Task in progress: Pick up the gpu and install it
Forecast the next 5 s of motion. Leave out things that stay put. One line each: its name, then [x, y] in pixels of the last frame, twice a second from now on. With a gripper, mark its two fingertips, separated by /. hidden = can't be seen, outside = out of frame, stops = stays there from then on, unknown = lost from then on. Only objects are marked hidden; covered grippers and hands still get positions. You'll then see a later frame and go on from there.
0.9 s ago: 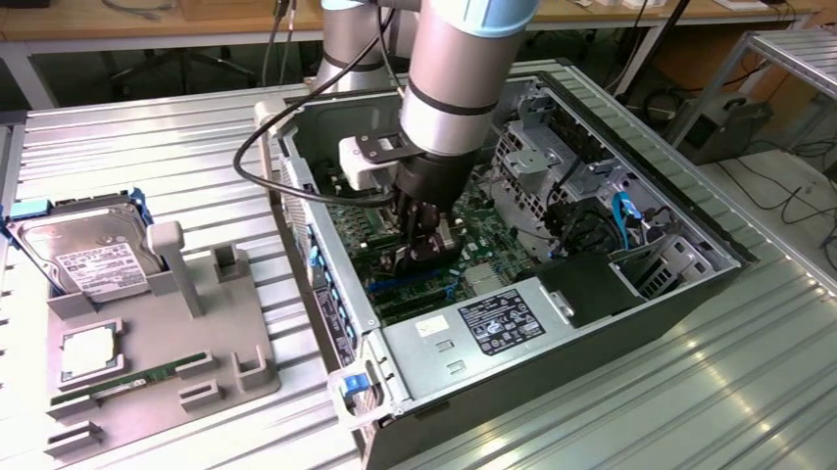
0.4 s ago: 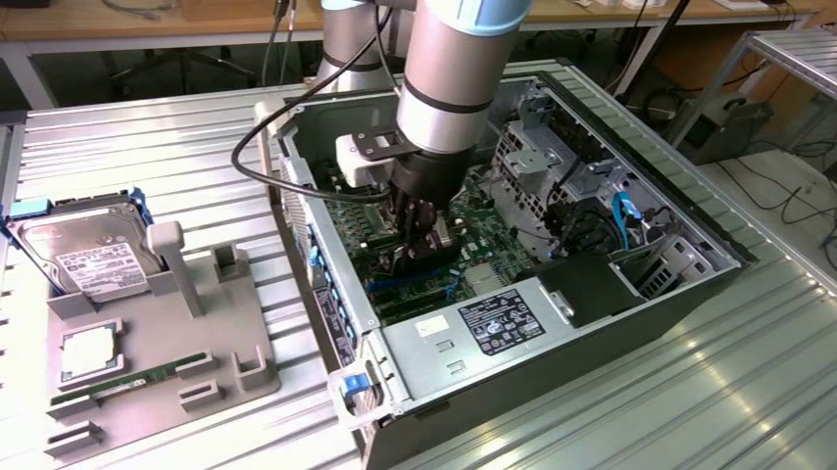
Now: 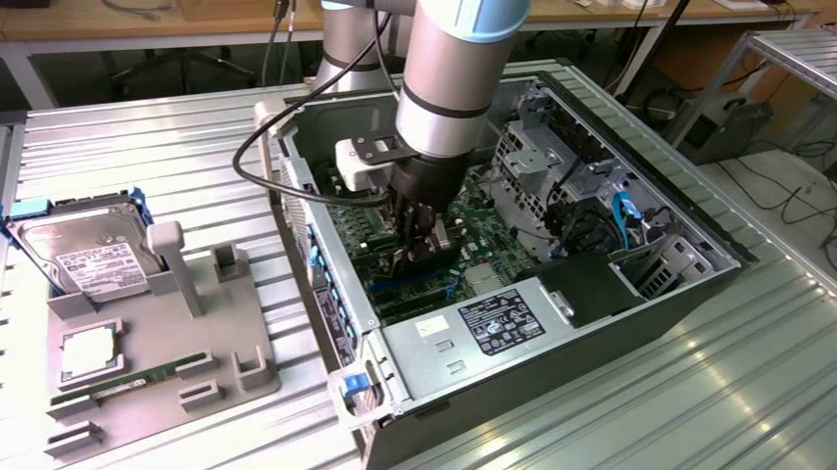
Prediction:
gripper: [465, 249]/[469, 259] [465, 249]/[469, 259] [465, 249]/[469, 260] [464, 246]/[471, 261] [467, 237]/[473, 252] [468, 235]/[473, 245] [467, 240]/[468, 240] stops

